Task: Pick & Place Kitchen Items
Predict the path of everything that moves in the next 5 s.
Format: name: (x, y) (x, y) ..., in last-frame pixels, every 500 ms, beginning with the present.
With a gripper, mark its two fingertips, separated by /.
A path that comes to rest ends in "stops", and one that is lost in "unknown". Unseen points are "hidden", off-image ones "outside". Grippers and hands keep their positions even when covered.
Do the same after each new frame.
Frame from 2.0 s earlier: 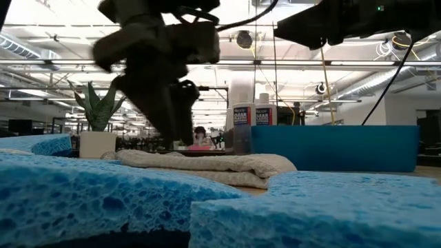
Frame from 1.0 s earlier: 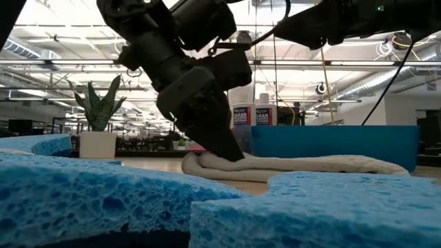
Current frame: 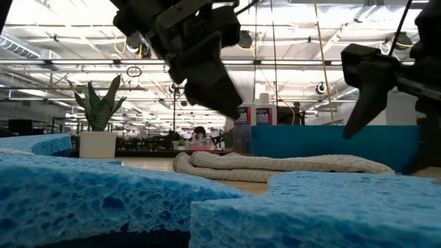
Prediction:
beige towel: (279, 169) (278, 169) (276, 168) (283, 124) (303, 62) (288, 62) (276, 84) (264, 95) (278, 104) (299, 115) (318, 125)
robot's right gripper: (395, 152)/(348, 128) (374, 179)/(338, 155) (363, 175)/(352, 168) (341, 108)/(340, 108) (313, 2)/(313, 2) (307, 1)/(307, 1) (289, 37)/(289, 37) (278, 42)/(278, 42) (296, 70)/(296, 70) (320, 91)/(320, 91) (345, 103)/(345, 103)

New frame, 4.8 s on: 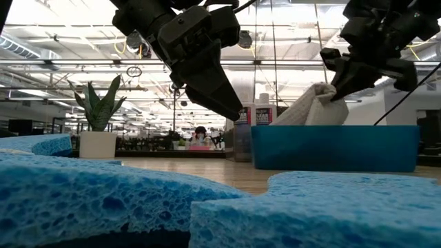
beige towel: (311, 121) (329, 132) hidden hidden hidden hidden hidden hidden hidden hidden hidden
robot's left gripper: (239, 117)/(240, 108) (239, 117)/(240, 108) (239, 117)/(240, 108) (239, 117)/(240, 108) (242, 114)/(244, 105) (242, 114)/(244, 105) (242, 114)/(244, 105) (242, 114)/(244, 105) (243, 113)/(245, 104) (162, 154)/(150, 143) (57, 116)/(40, 112)
robot's right gripper: (328, 90)/(328, 90) (351, 107)/(350, 107) (350, 104)/(345, 107) (333, 80)/(330, 88) (334, 131)/(334, 131) (335, 148)/(335, 148) (312, 119)/(312, 119) (317, 153)/(317, 153) (296, 101)/(296, 101) (281, 46)/(281, 46) (284, 47)/(284, 47)

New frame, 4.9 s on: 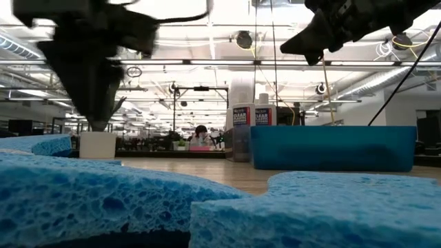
folded yellow cloth: hidden hidden (36, 152) (98, 153) (98, 154) (112, 155) (125, 155) (139, 156) stops
blue sponge with dark scrub side: (28, 147) (33, 148) (68, 149) (125, 150) stops
blue sponge: (79, 166) (84, 166) (112, 168) (143, 169) stops
robot's left gripper: (86, 121)/(70, 116) outside (23, 178)/(22, 178) (143, 149)/(144, 149) (85, 156)/(82, 156) (57, 174)/(60, 174) (107, 165)/(107, 164) (125, 155)/(124, 155) (158, 119)/(157, 118) (197, 94)/(192, 91) (213, 138)/(194, 138)

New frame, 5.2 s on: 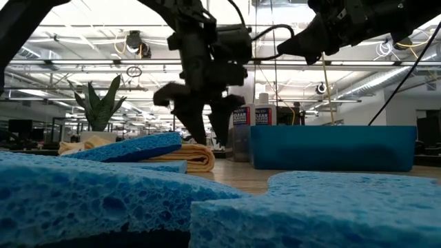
folded yellow cloth: (139, 156) (139, 156) (140, 155) (147, 154) (165, 121) (179, 94) (179, 94) (176, 96) (179, 96) (218, 75) (273, 61)
robot's left gripper: (217, 146)/(197, 147) (202, 162)/(181, 158) (187, 175)/(173, 172) (188, 170)/(187, 169) (192, 82)/(192, 82) (193, 51)/(193, 51) (192, 51)/(192, 51) (193, 49)/(193, 49) (198, 46)/(197, 46) outside outside
robot's right gripper: (280, 46)/(280, 46) (280, 53)/(279, 53) (281, 56)/(281, 56) (281, 55)/(280, 55) (279, 49)/(278, 50) (263, 18)/(262, 34) (209, 40)/(212, 54) (201, 54)/(204, 65) (204, 57)/(204, 58) (232, 39)/(232, 40) (283, 27)/(283, 28)

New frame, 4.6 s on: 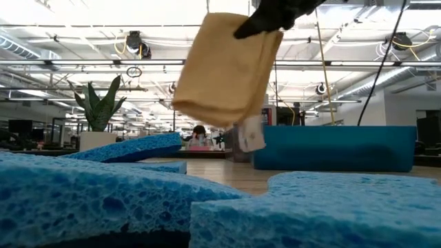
folded yellow cloth: (228, 70) (284, 59) (309, 64) (294, 73) (302, 88) (314, 99) (323, 109) (335, 120) (342, 127) (342, 129) (339, 126)
robot's left gripper: outside (153, 6)/outside (150, 20)/(151, 13) stops
robot's right gripper: (241, 36)/(241, 36) (292, 27)/(292, 28) (317, 35)/(317, 35) (304, 52)/(304, 52) (311, 63)/(311, 63) (317, 72)/(317, 72) (317, 87)/(317, 87) (331, 113)/(331, 113) (340, 125)/(340, 125) (343, 130)/(343, 130) (334, 120)/(342, 125)

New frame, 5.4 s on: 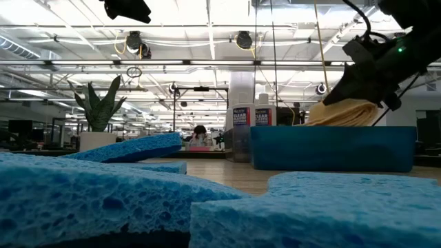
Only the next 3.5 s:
folded yellow cloth: (336, 123) (335, 130) (335, 134) (335, 134) (335, 134) hidden hidden hidden
robot's right gripper: (328, 97)/(336, 104) (310, 59)/(314, 69) (313, 76)/(314, 76) (350, 129)/(351, 129) (326, 112)/(326, 112) (315, 134)/(315, 134) (318, 138)/(318, 138) (338, 110)/(338, 110)

